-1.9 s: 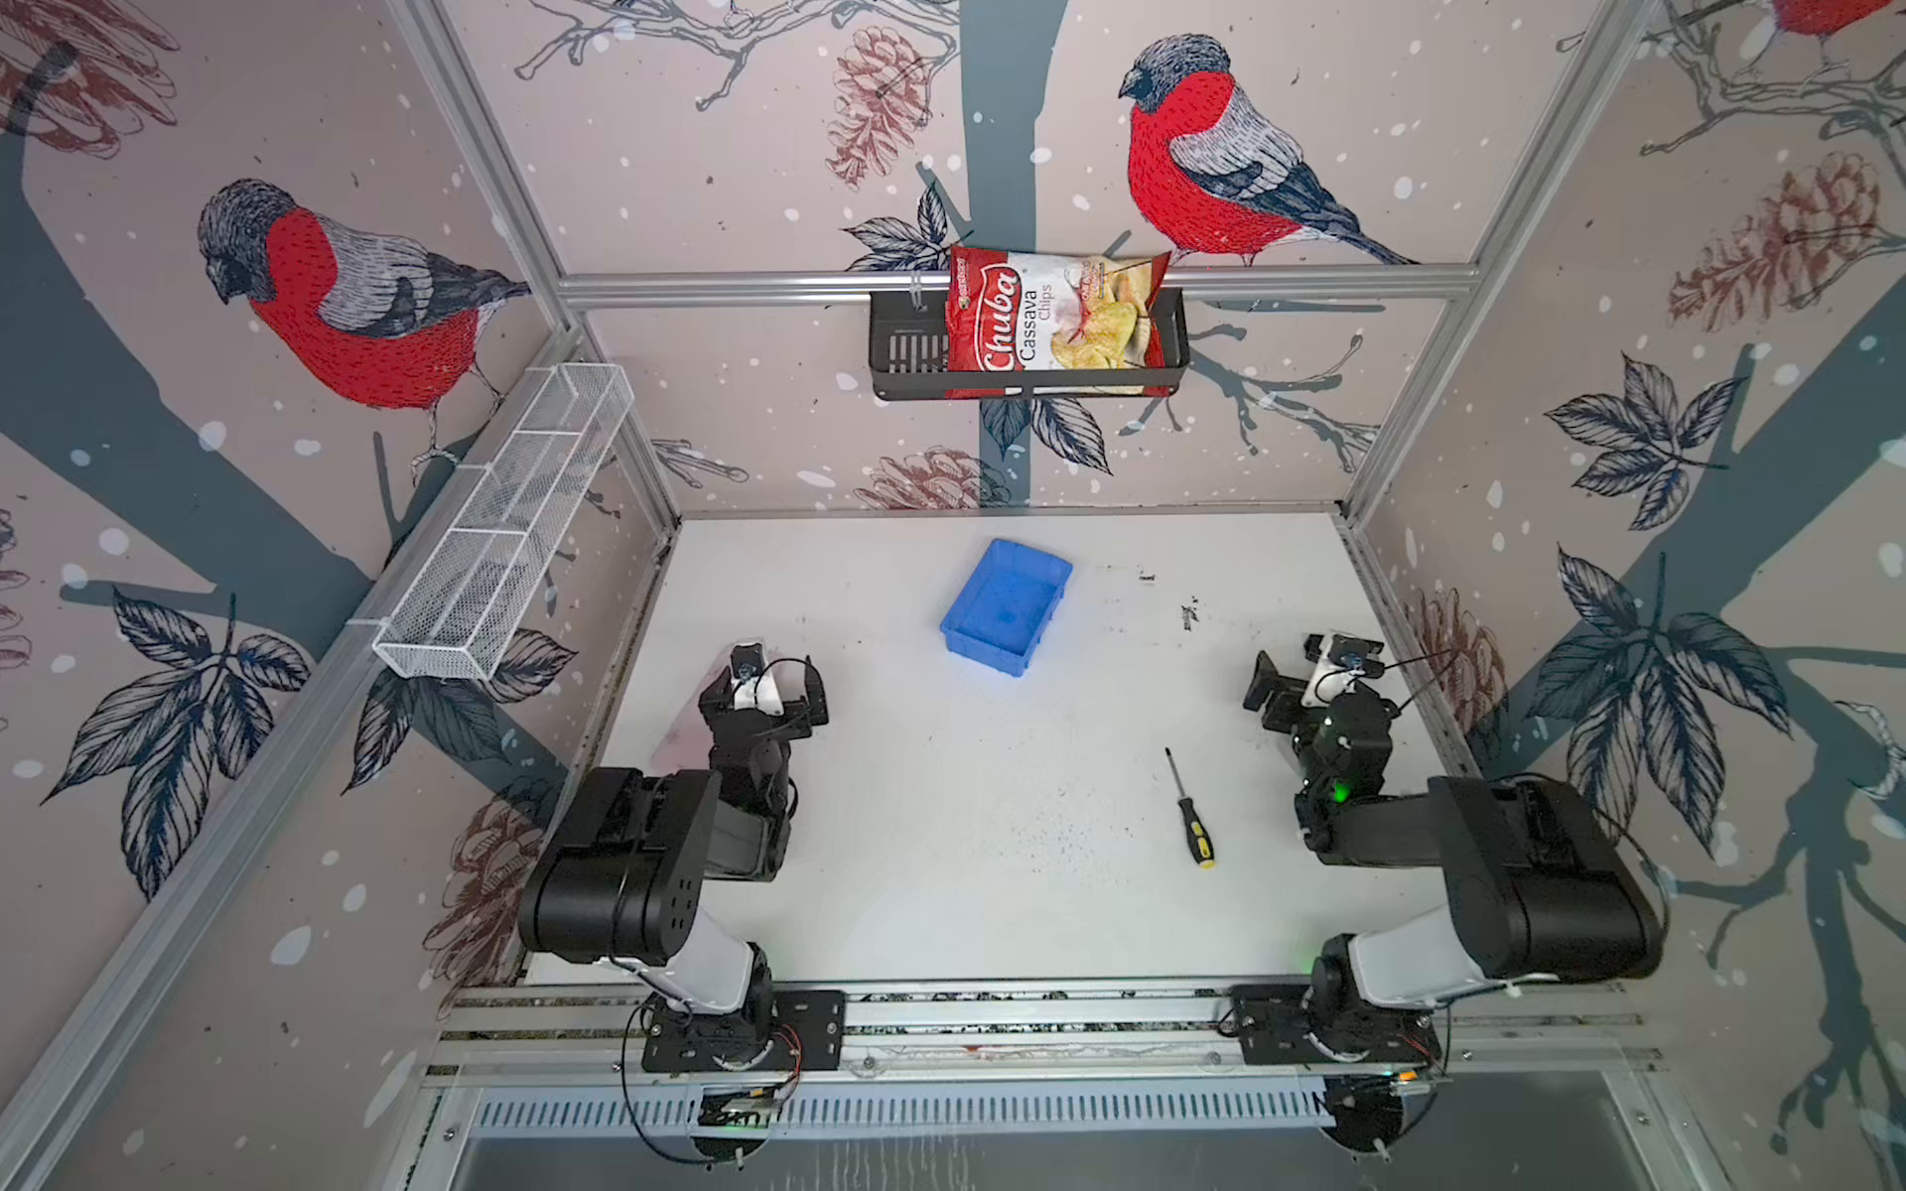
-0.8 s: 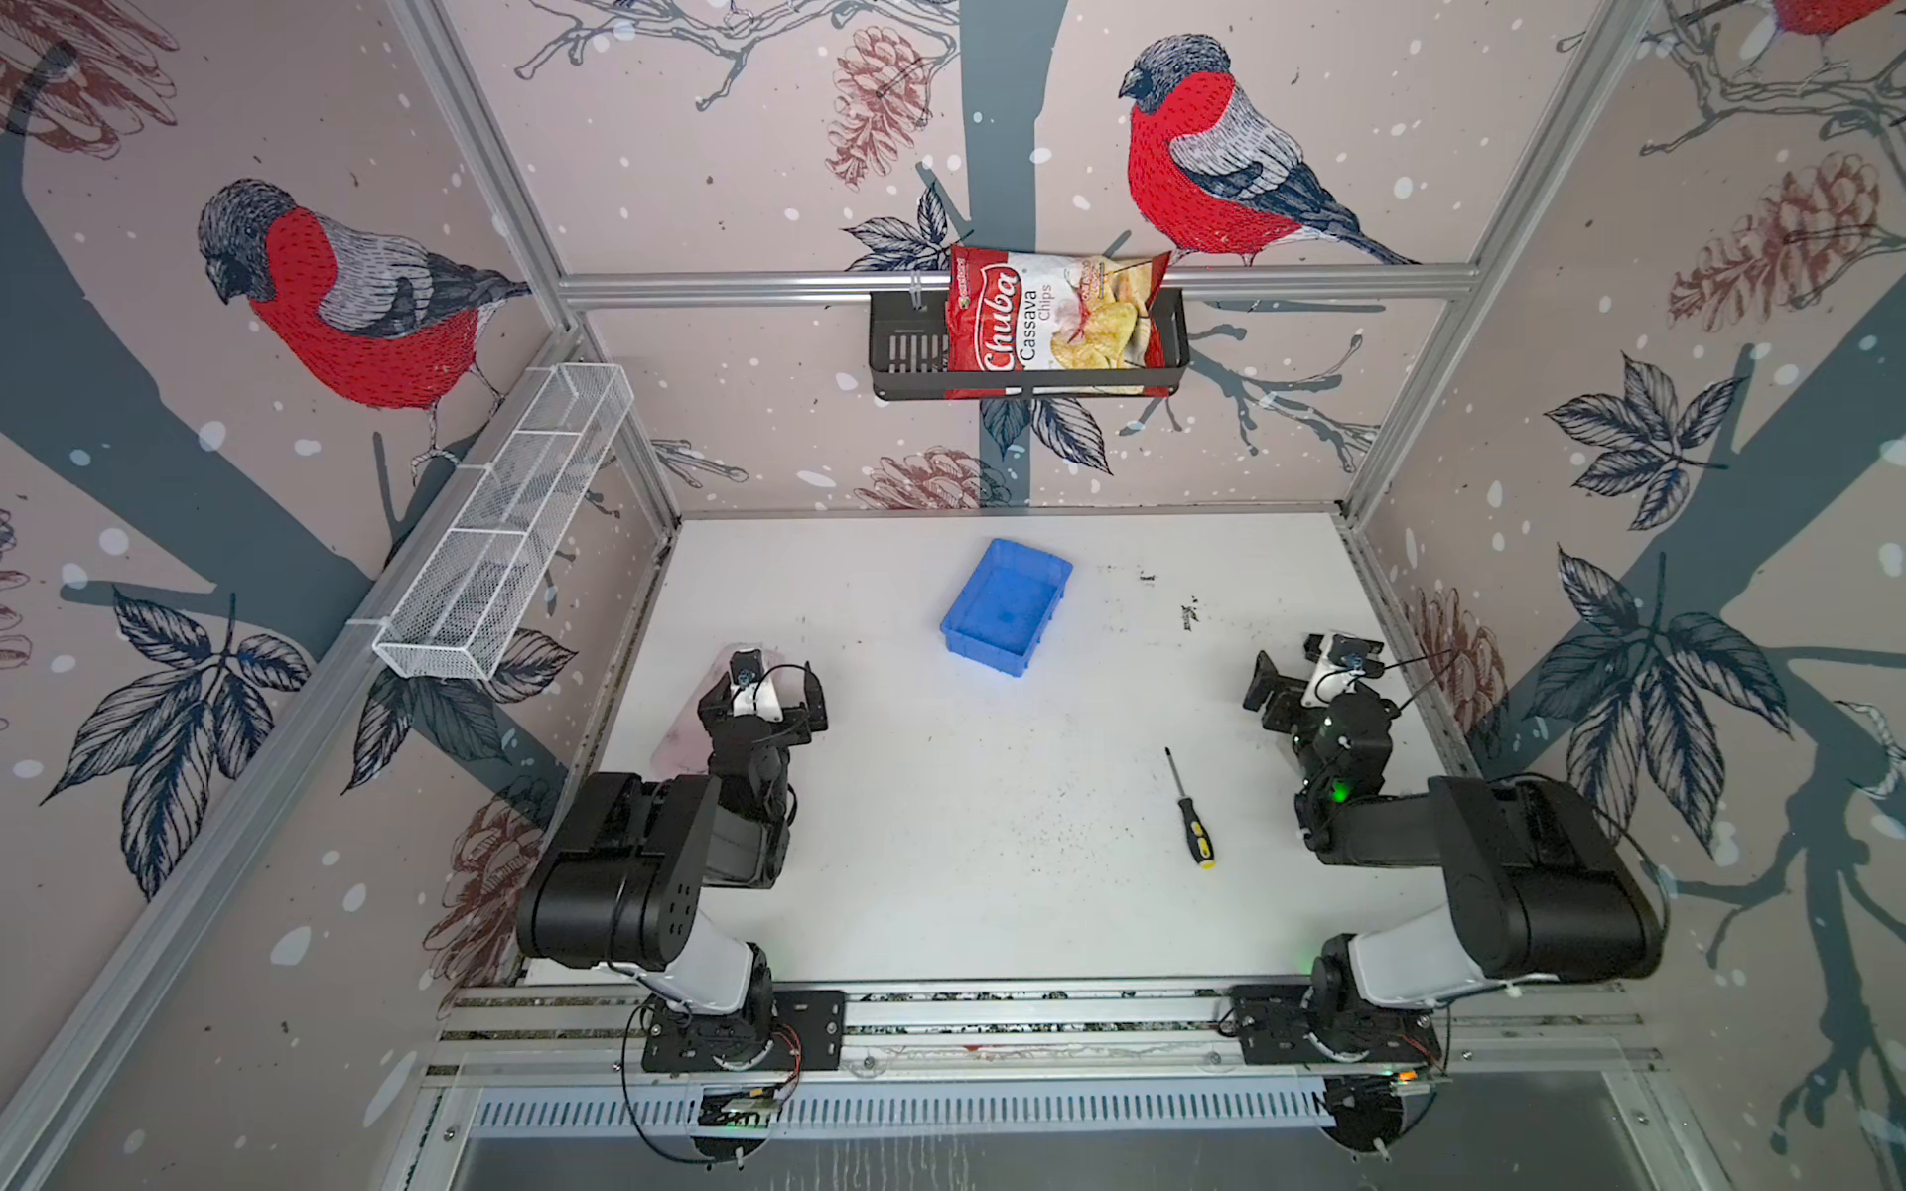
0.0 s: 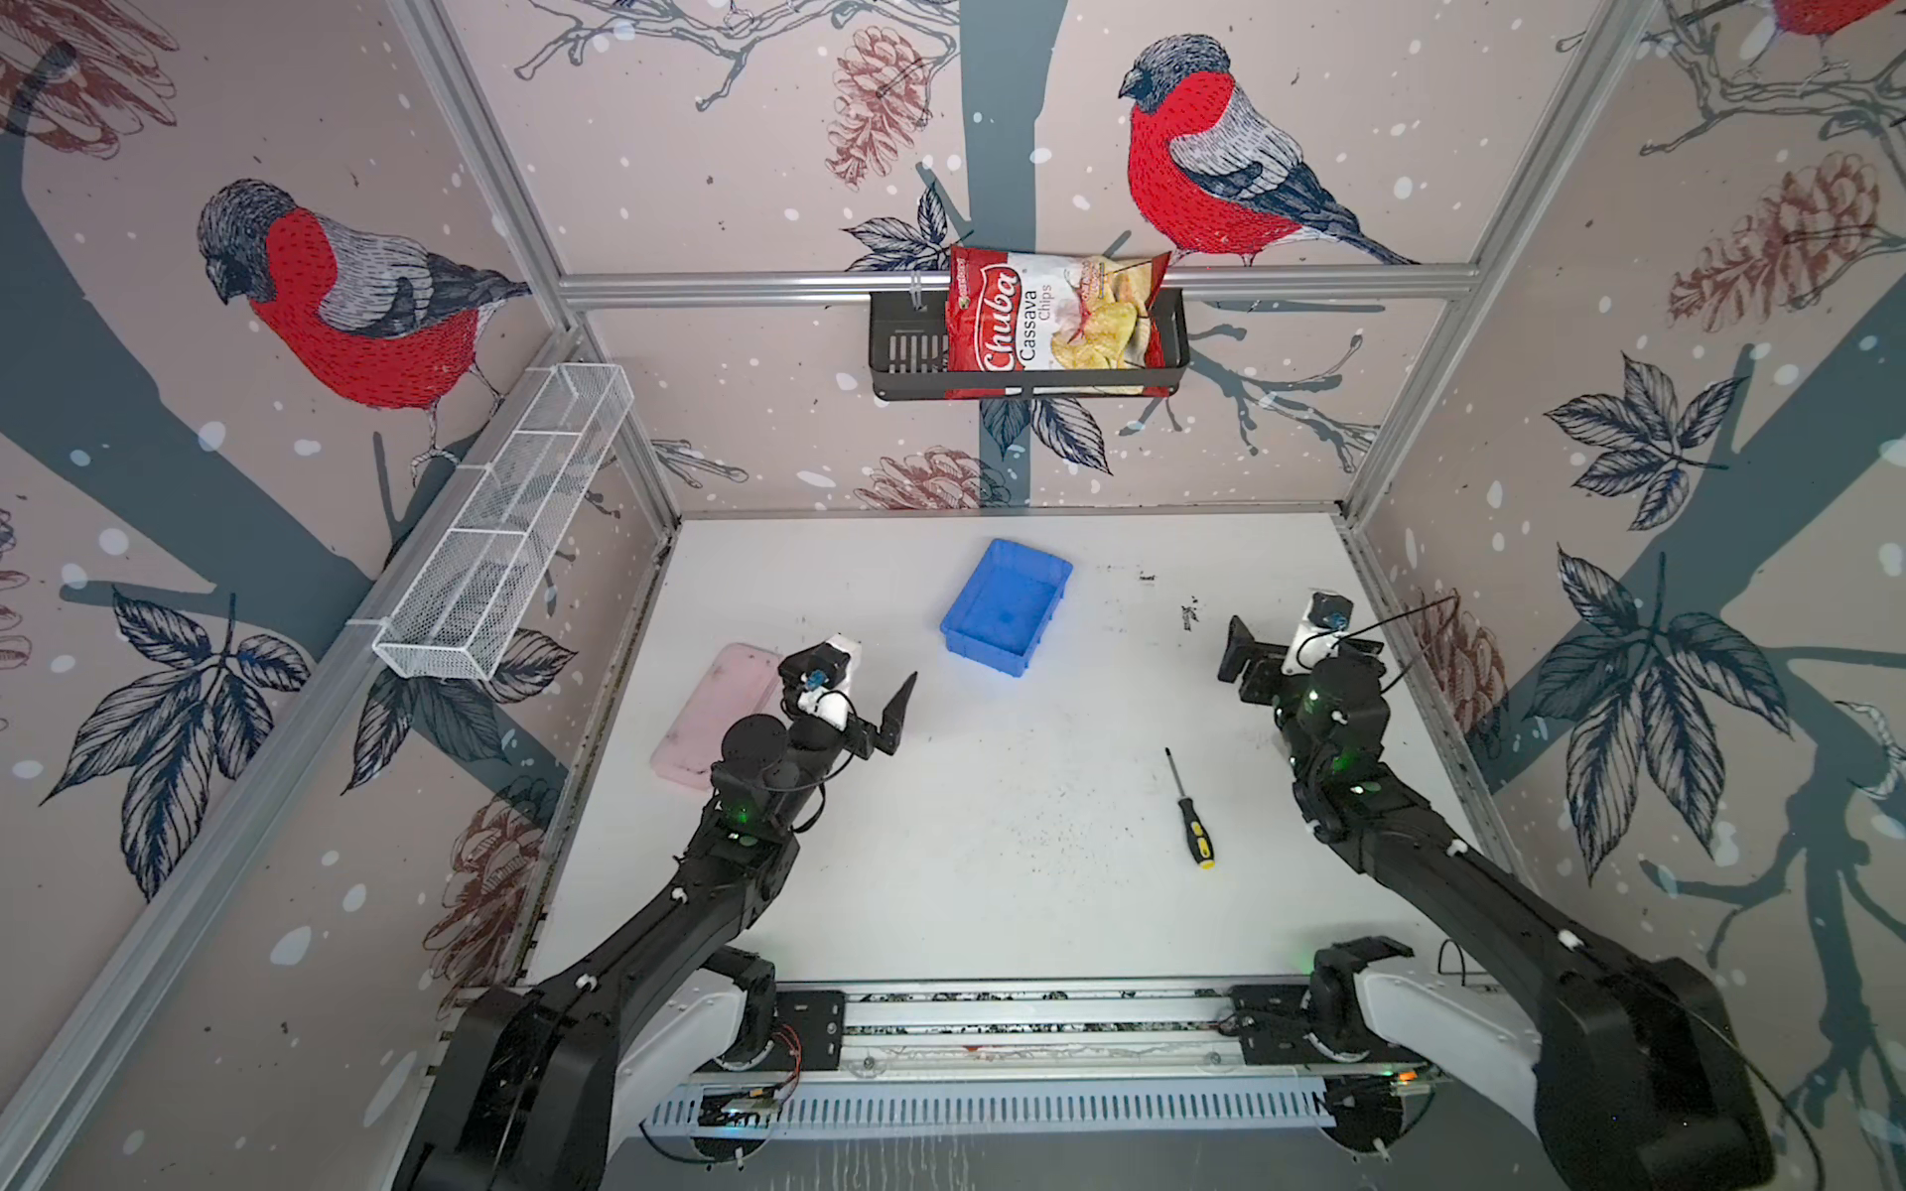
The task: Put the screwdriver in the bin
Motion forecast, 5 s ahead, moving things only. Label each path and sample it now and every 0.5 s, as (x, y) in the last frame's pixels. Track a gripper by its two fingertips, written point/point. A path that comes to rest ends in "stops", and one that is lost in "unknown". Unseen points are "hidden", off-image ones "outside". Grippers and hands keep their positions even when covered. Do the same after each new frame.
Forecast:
black and yellow screwdriver: (1188, 810) (1188, 810) (1188, 810) (1188, 810) (1188, 810) (1186, 802) (1171, 755) (1129, 704) (1087, 692) (1066, 691) (1064, 693)
left gripper: (831, 646)/(914, 673) (935, 694)/(989, 771) (961, 728)/(1001, 812) (973, 747)/(1007, 833) (974, 750)/(1007, 837) (968, 745)/(1005, 823) (967, 704)/(1020, 764) (1003, 669)/(1053, 711) (1042, 669)/(1067, 706) (1060, 673)/(1069, 700) (1064, 677)/(1067, 694)
right gripper: (1236, 616)/(1304, 622) (1141, 703)/(1200, 715) (1151, 779)/(1209, 783) (1164, 822)/(1210, 821) (1179, 833)/(1205, 830) (1180, 826)/(1201, 823) (1165, 772)/(1182, 772) (1123, 718)/(1138, 721) (1084, 698)/(1094, 708) (1066, 691)/(1072, 706) (1063, 702)/(1074, 695)

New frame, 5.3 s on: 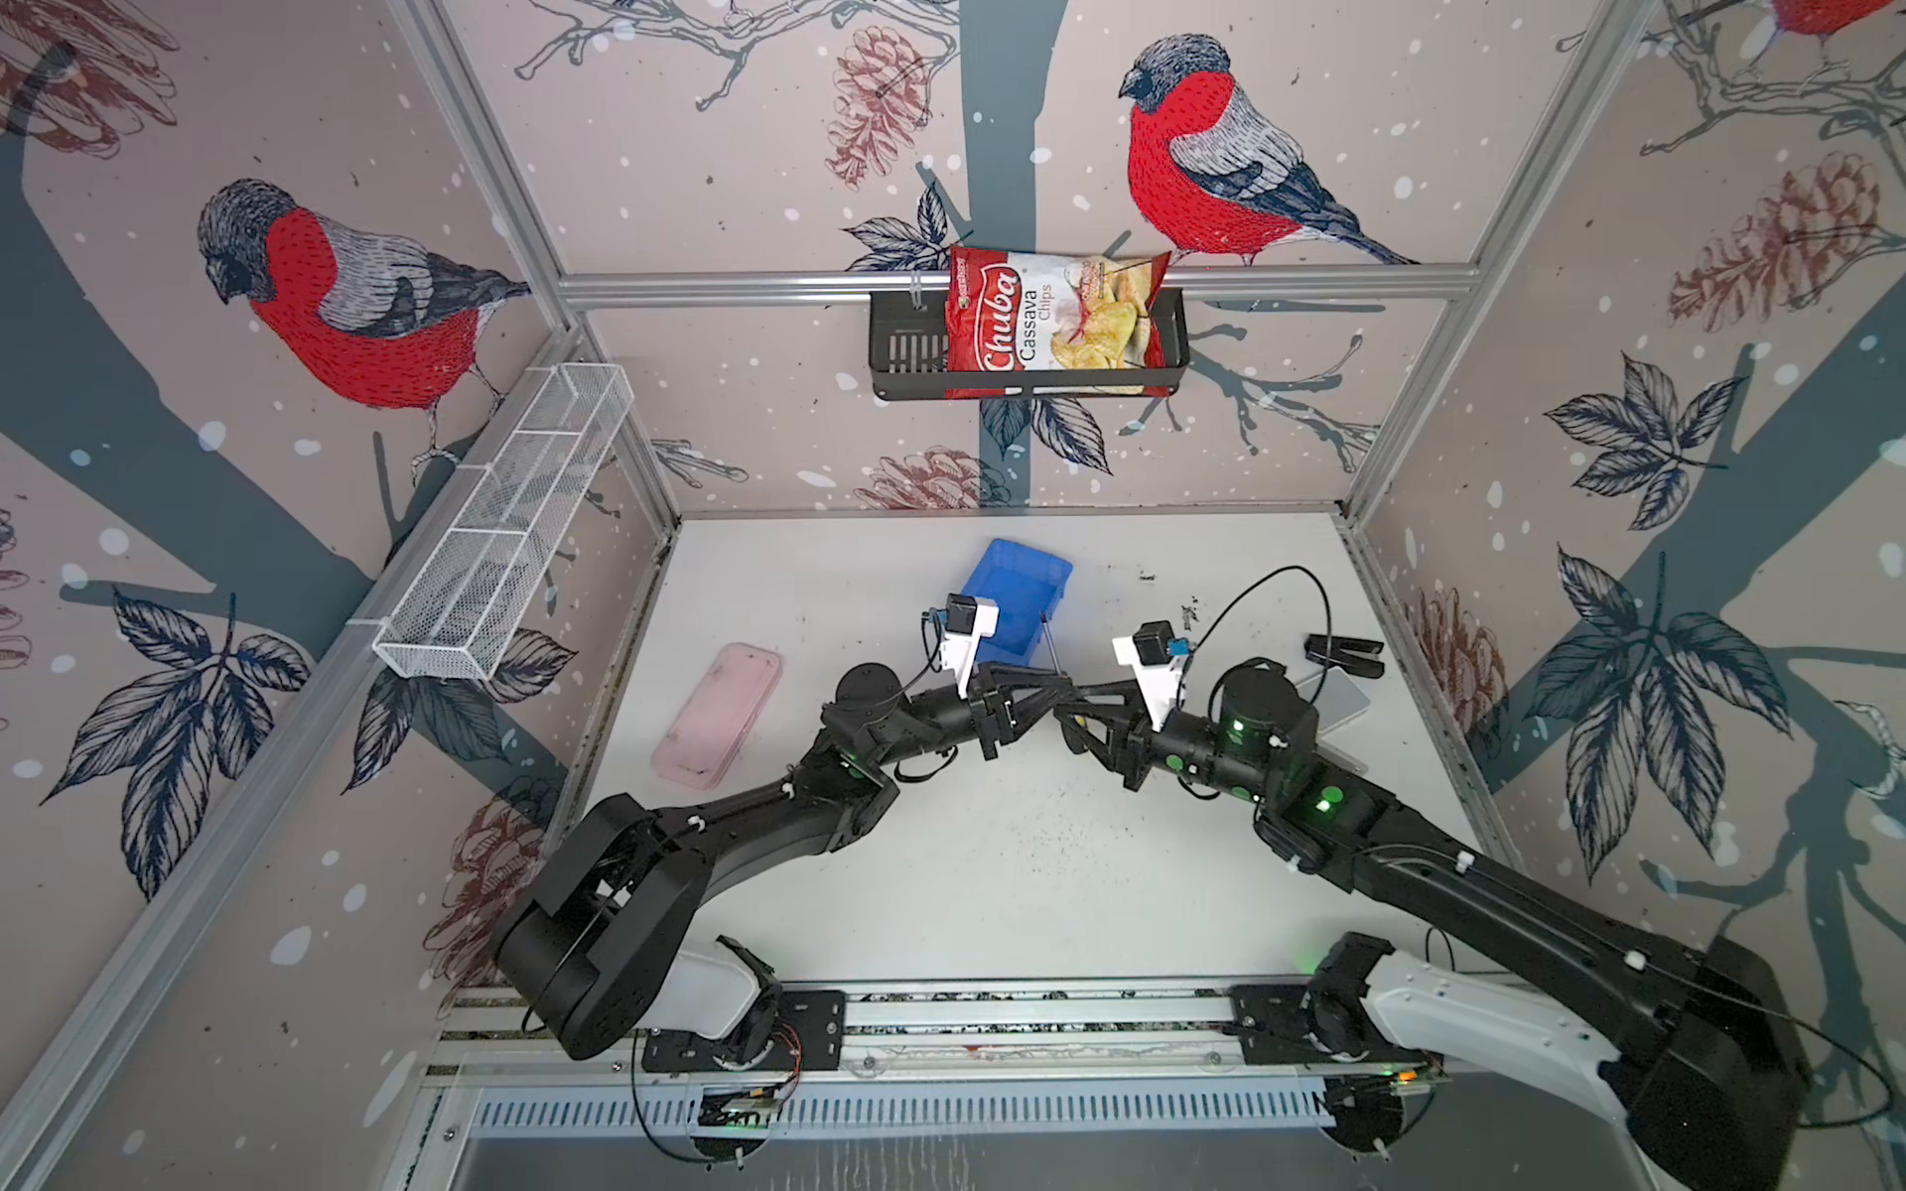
black and yellow screwdriver: (1063, 694) (1030, 672) (1010, 626) stops
left gripper: (1066, 679)/(1066, 691) (1033, 660)/(1033, 671) (1017, 622)/(1017, 636) (1010, 616)/(1016, 627) (1004, 619)/(1016, 625) (1000, 623)/(1017, 629) (992, 617)/(1021, 623) (986, 607)/(1026, 613) (954, 620)/(997, 619) (857, 650)/(918, 649) (746, 683)/(831, 687)
right gripper: (1060, 709)/(1075, 688) (1041, 725)/(1085, 674) (1044, 719)/(1097, 668) (1055, 707)/(1114, 664) (1066, 694)/(1132, 661) (1068, 692)/(1133, 661) (1076, 685)/(1143, 657) (1093, 670)/(1165, 645) (1131, 646)/(1207, 631) (1202, 643)/(1277, 639) (1277, 656)/(1348, 658)

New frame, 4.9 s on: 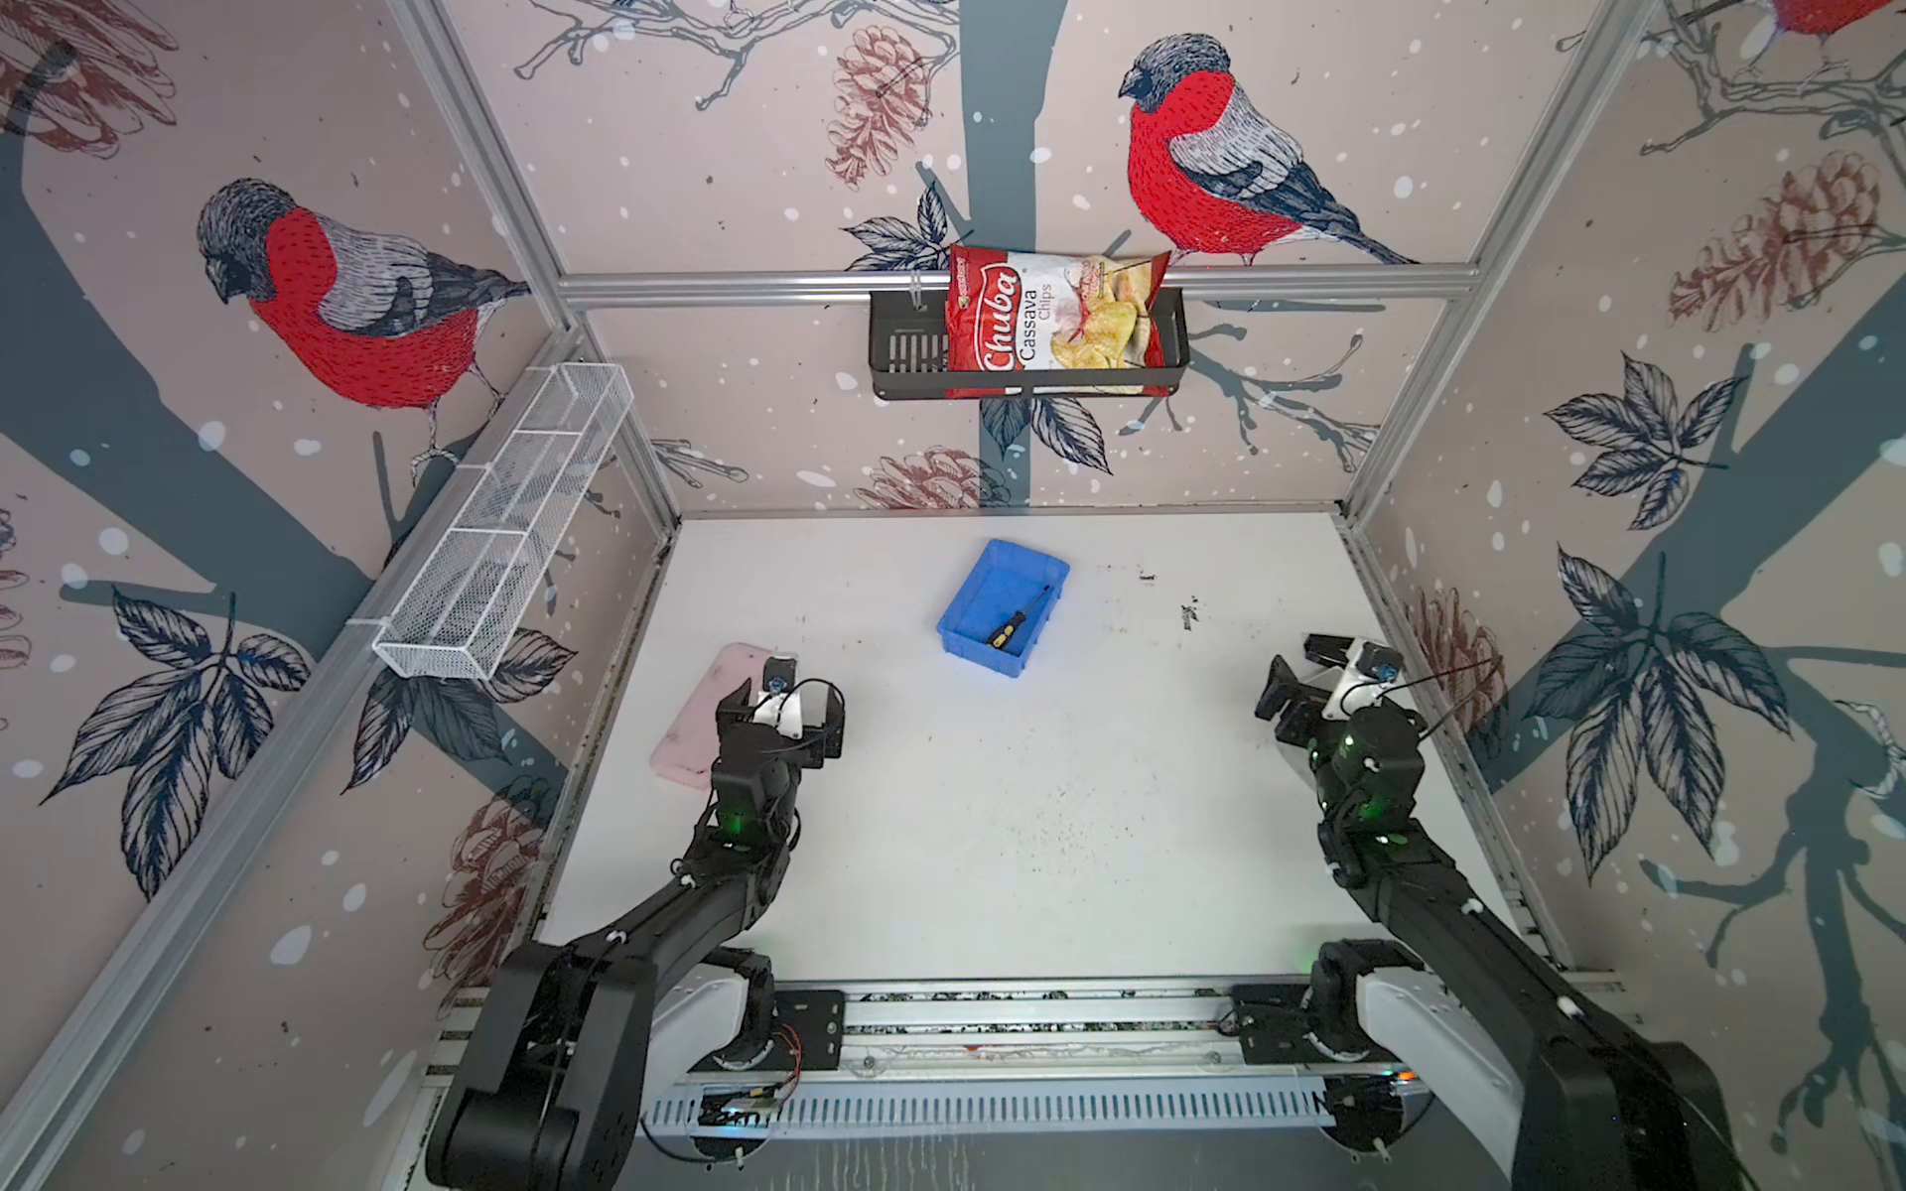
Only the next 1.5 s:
left gripper: (748, 682)/(834, 688) (735, 686)/(815, 683) (733, 661)/(807, 658) (733, 661)/(807, 658)

